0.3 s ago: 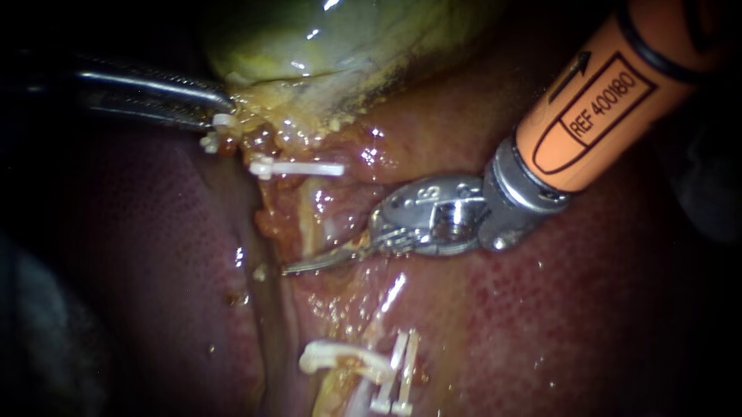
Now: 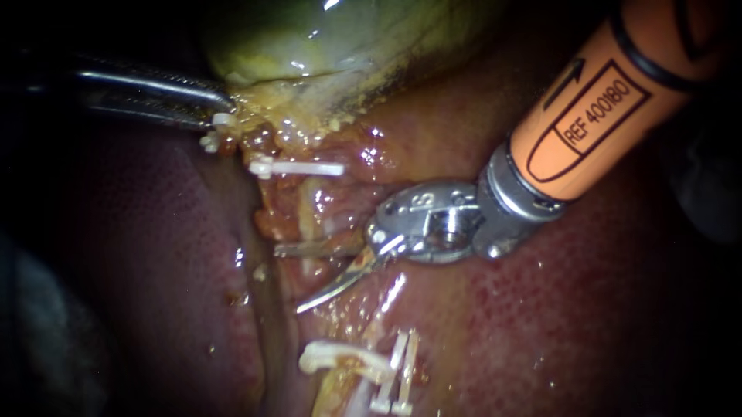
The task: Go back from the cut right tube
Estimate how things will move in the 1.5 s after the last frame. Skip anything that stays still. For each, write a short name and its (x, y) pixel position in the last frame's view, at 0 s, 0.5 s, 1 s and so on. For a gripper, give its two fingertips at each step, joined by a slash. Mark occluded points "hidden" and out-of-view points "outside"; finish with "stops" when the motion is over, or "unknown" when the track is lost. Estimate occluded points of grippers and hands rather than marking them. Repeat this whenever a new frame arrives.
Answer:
right gripper (curved scissors with orange shaft): (275, 250)/(297, 310) (302, 250)/(313, 315) (388, 235)/(393, 310) (450, 215)/(452, 291)

